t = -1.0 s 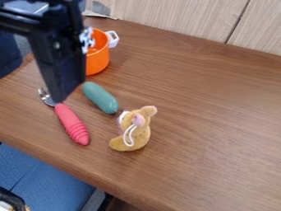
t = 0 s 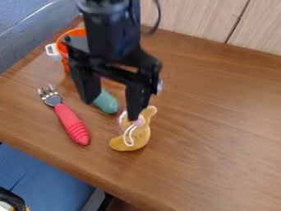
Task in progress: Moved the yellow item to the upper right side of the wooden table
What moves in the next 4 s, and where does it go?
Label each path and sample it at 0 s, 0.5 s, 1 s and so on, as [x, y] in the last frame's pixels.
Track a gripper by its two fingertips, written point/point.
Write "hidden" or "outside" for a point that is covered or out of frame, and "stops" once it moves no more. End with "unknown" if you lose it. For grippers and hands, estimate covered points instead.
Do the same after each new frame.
yellow plush toy: [133, 129] [135, 128] [136, 127] [152, 97] [177, 50] [205, 30] [217, 48] [222, 52] [224, 53]
black robot gripper: [88, 104]/[133, 119] [101, 117]/[137, 130] [114, 130]/[140, 141] [135, 107]/[156, 116] [162, 61]/[181, 66] [193, 41]/[209, 45] [205, 56]/[221, 60] [208, 59]/[232, 66] [209, 46]/[245, 55]

